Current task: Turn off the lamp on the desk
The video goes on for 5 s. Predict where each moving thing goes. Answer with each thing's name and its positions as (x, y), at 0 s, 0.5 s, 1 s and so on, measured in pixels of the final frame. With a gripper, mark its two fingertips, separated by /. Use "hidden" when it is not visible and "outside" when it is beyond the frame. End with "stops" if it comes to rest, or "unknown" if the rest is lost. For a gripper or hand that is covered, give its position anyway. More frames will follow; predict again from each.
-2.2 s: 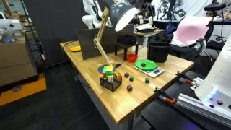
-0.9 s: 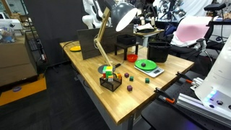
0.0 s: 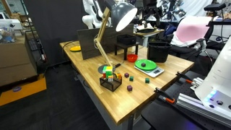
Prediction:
robot gripper: (145, 27)/(158, 26) (137, 30)/(149, 27) (135, 30)/(147, 27) (131, 29)/(142, 28) (125, 30)/(136, 29) (120, 31)/(131, 30) (118, 32)/(129, 31) (114, 36)/(125, 36) (113, 38)/(123, 37) (117, 40)/(121, 40) (119, 42)/(121, 42)

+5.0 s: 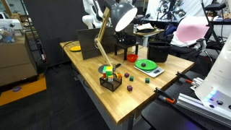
robot gripper: (119, 42)/(121, 42) (118, 45)/(120, 45) (119, 52)/(121, 52) (120, 55)/(121, 55) (119, 57)/(120, 57) (118, 58)/(120, 58) (118, 59)/(119, 59) (117, 61)/(118, 61) (115, 61)/(117, 61) (115, 63)/(117, 63) (116, 63)/(118, 63)

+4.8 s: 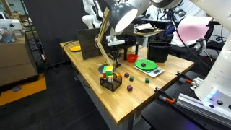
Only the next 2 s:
robot gripper: (116, 65)/(117, 65) (117, 62)/(118, 62) (117, 59)/(119, 59) (119, 55)/(120, 55) (125, 48)/(126, 48)

